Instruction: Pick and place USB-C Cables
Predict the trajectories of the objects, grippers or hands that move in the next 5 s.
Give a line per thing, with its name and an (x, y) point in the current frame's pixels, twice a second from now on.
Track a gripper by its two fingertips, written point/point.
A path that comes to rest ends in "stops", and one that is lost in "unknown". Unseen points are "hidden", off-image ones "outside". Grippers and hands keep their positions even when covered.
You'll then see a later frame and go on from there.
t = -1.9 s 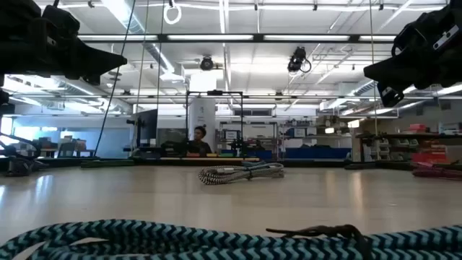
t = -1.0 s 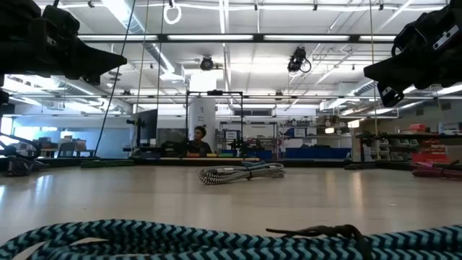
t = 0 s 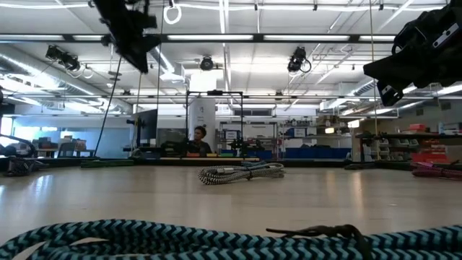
robot's left gripper: (146, 75)/(148, 76) (119, 134)/(133, 137) (108, 153)/(120, 156) (105, 155)/(117, 161) (109, 154)/(119, 159) (121, 132)/(132, 134) (119, 160)/(129, 164) (116, 159)/(131, 163) (119, 163)/(126, 165) (133, 148)/(137, 150) (118, 151)/(131, 156)

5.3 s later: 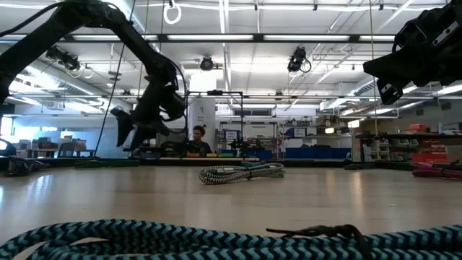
white plastic bin: hidden hidden hidden hidden hidden hidden (69, 130) (75, 134) (81, 138) (87, 142) (87, 142)
robot's left gripper: (118, 145)/(129, 150) (152, 101)/(163, 104) (121, 118)/(132, 121) (9, 65)/(37, 73) outside outside (131, 145)/(134, 144) (170, 70)/(206, 41) (143, 82)/(157, 79) (107, 143)/(124, 145) (109, 168)/(120, 171)

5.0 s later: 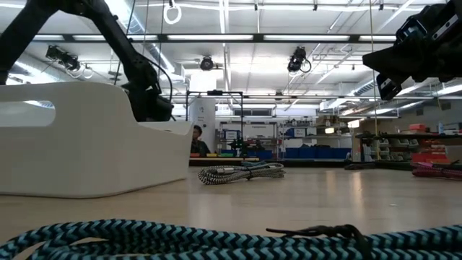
green cable bundle: hidden hidden (146, 81) (147, 55) (91, 105) (61, 116) hidden hidden hidden hidden hidden
white plastic bin: (87, 142) (87, 142) (87, 142) (87, 142) (85, 142) (78, 142) (78, 142) (78, 142) (78, 142) (47, 145) hidden
robot's left gripper: (109, 168)/(120, 171) (111, 154)/(112, 154) (167, 72)/(168, 71) (156, 52)/(158, 50) (110, 111)/(113, 110) (83, 128)/(86, 128) (67, 134)/(86, 135) (83, 70)/(107, 69) (60, 132)/(89, 133) outside outside

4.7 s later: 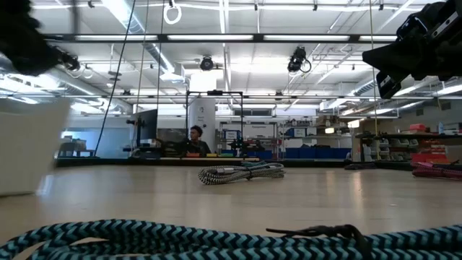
robot's left gripper: outside outside outside outside outside (151, 78)/(162, 74) (211, 89)/(218, 87) (224, 126)/(231, 128) (236, 116)/(242, 116) (256, 134)/(269, 132) (250, 148)/(271, 145)

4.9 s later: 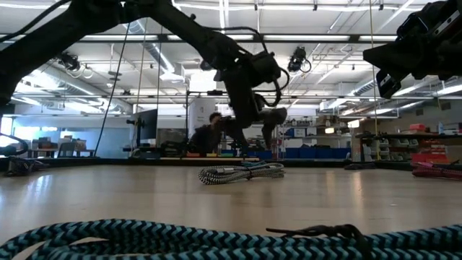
black-and-white braided cable: (240, 173) (240, 173) (239, 173) (182, 113) (147, 77) hidden hidden hidden hidden hidden hidden
robot's left gripper: (248, 148)/(270, 147) (244, 140)/(263, 143) (257, 180)/(281, 177) (243, 170)/(245, 170) (94, 51)/(96, 51) outside outside outside (126, 41)/(147, 17) (236, 123)/(251, 123) (248, 136)/(267, 129)
robot's right gripper: (364, 55)/(363, 56) (364, 52)/(363, 53) (364, 49)/(363, 50) (364, 49)/(363, 50) (364, 46)/(363, 47) (364, 46)/(363, 47) (364, 46)/(363, 47) (364, 46)/(363, 47) (364, 46)/(363, 47) (364, 44)/(363, 45) (364, 35)/(363, 36)

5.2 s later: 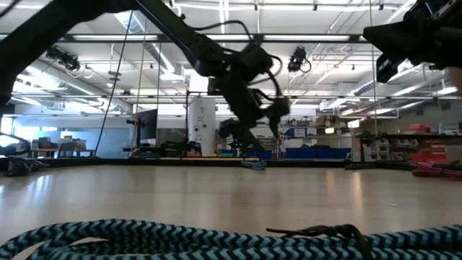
teal cable bundle: (254, 165) (254, 165) (257, 156) (260, 148) (266, 98) (185, 50) hidden hidden hidden hidden hidden
robot's left gripper: (260, 145)/(280, 139) (258, 160)/(278, 159) (256, 169)/(268, 170) (259, 158)/(263, 159) (259, 100)/(262, 101) (160, 50)/(161, 49) outside outside outside outside (111, 77)/(128, 81)
robot's right gripper: (364, 32)/(363, 33) (369, 23)/(368, 24) (381, 13)/(380, 15) outside outside outside (389, 7)/(388, 8) (389, 7)/(388, 8) (390, 2)/(389, 3) outside outside

